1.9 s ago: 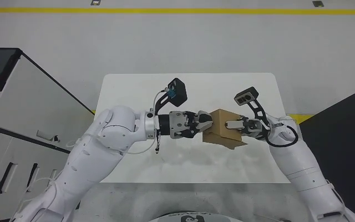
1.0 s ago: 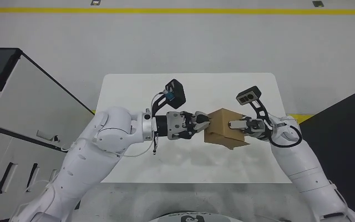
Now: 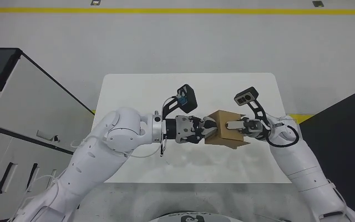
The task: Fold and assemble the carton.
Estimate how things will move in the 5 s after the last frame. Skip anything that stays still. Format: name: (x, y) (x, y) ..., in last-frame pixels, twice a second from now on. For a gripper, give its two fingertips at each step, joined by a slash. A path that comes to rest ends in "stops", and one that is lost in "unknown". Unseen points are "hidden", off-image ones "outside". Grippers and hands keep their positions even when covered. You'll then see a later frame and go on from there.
brown cardboard carton: (225, 129) (225, 128) (224, 127) (226, 126) (227, 125) (228, 124) (227, 124) (225, 124) (224, 124) (217, 122) (212, 119)
robot's left gripper: (219, 130)/(219, 131) (220, 133)/(220, 133) (222, 133)/(222, 134) (222, 133)/(222, 134) (216, 124)/(216, 125) (204, 116)/(204, 116) (195, 102)/(204, 130) (177, 95)/(183, 139) stops
robot's right gripper: (224, 127)/(223, 128) (225, 127)/(224, 127) (223, 128)/(222, 128) (221, 129)/(221, 129) (228, 124)/(228, 124) (234, 121)/(234, 121) (233, 124)/(233, 124) (236, 122)/(236, 122) (232, 123)/(232, 123) (226, 121)/(225, 121) (221, 118)/(220, 118)

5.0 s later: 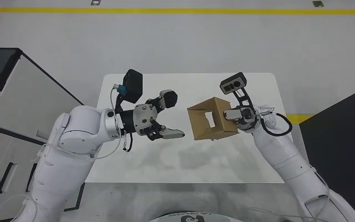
brown cardboard carton: (212, 119) (212, 118) (215, 119) (217, 121) (215, 122) (213, 123) (213, 125) (213, 126) (212, 127) (211, 127) (214, 128)
robot's left gripper: (177, 95)/(183, 140) (178, 96)/(186, 141) (182, 103)/(194, 147) (186, 104)/(202, 147) (197, 108)/(209, 154) (194, 103)/(207, 149) (193, 102)/(206, 148) (197, 109)/(208, 150) (203, 119)/(209, 143) (198, 113)/(207, 160) (189, 104)/(205, 148)
robot's right gripper: (221, 118)/(220, 118) (218, 117)/(217, 117) (218, 119)/(217, 119) (216, 121)/(216, 121) (210, 121)/(210, 121) (208, 124)/(207, 124) (205, 128)/(205, 129) (207, 129)/(207, 129) (207, 128)/(206, 128) (206, 126)/(206, 126) (211, 127)/(211, 127)

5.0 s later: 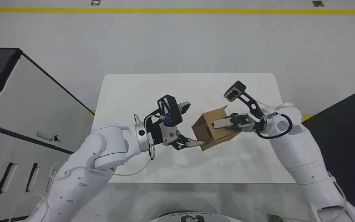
robot's left gripper: (189, 104)/(205, 148) (189, 105)/(204, 150) (190, 107)/(205, 153) (195, 109)/(210, 154) (196, 111)/(211, 157) (202, 119)/(210, 145) (196, 112)/(210, 158) (198, 114)/(211, 156) (203, 120)/(213, 150) stops
robot's right gripper: (211, 127)/(211, 127) (216, 122)/(216, 122) (215, 120)/(215, 120) (212, 121)/(211, 121) (211, 123)/(210, 123) (209, 126)/(209, 126) (206, 129)/(206, 129) (205, 130)/(205, 131) (205, 129)/(205, 130) (208, 128)/(208, 128) (222, 122)/(209, 131)

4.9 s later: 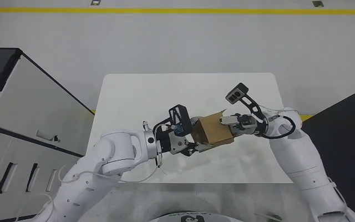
brown cardboard carton: (211, 131) (213, 132) (218, 136) (222, 139) (222, 141) (222, 140) (223, 135) (221, 135) (218, 133) stops
robot's left gripper: (204, 121)/(213, 149) (203, 121)/(211, 149) (206, 123)/(210, 154) (211, 125)/(210, 157) (206, 125)/(201, 157) (212, 124)/(205, 159) (211, 119)/(211, 151) (208, 122)/(210, 153) (206, 121)/(209, 152) (203, 118)/(208, 148) (205, 120)/(209, 150)
robot's right gripper: (221, 122)/(208, 131) (238, 120)/(222, 129) (263, 113)/(243, 120) (287, 107)/(243, 120) (297, 106)/(244, 119) (291, 107)/(242, 119) (251, 106)/(250, 107) (235, 103)/(235, 103) (223, 111)/(223, 111) (221, 117)/(221, 118) (218, 120)/(218, 120)

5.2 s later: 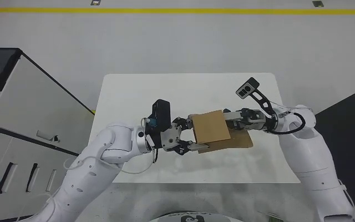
brown cardboard carton: (217, 132) (219, 133) (215, 132) (211, 132) (208, 131) (208, 133) (207, 134) (207, 136) (208, 139) (209, 143) (209, 145)
robot's left gripper: (205, 119)/(209, 150) (207, 121)/(211, 152) (202, 117)/(207, 147) (198, 116)/(202, 146) (198, 118)/(200, 149) (198, 119)/(200, 150) (197, 121)/(198, 152) (198, 123)/(198, 154) (197, 125)/(197, 156) (200, 128)/(196, 160) (200, 128)/(196, 159)
robot's right gripper: (220, 119)/(220, 119) (219, 121)/(219, 121) (226, 120)/(226, 120) (250, 125)/(229, 126) (250, 137)/(231, 126) (259, 155)/(226, 121) (240, 155)/(223, 128) (229, 154)/(221, 137) (223, 147)/(222, 146) (222, 149)/(222, 149) (219, 154)/(219, 153)

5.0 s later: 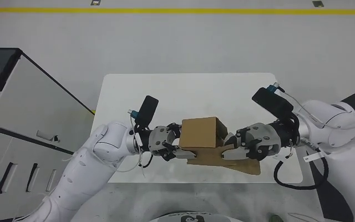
brown cardboard carton: (209, 145) (209, 146) (209, 147) (211, 147) (215, 144) (217, 137) (217, 132) (219, 132) (219, 129) (219, 122) (221, 118)
robot's left gripper: (200, 128)/(196, 159) (200, 129)/(194, 160) (201, 129)/(194, 160) (198, 121)/(186, 167) (195, 112)/(192, 161) (190, 103)/(194, 152) (184, 104)/(188, 149) (177, 94)/(188, 140) (175, 88)/(187, 134) (169, 73)/(196, 124) (166, 71)/(195, 122)
robot's right gripper: (219, 154)/(219, 153) (218, 155)/(218, 155) (218, 150)/(218, 150) (218, 148)/(218, 147) (221, 143)/(221, 142) (224, 137)/(224, 136) (225, 135)/(225, 135) (229, 132)/(229, 132) (227, 128)/(227, 128) (229, 119)/(229, 119) (234, 111)/(234, 110)

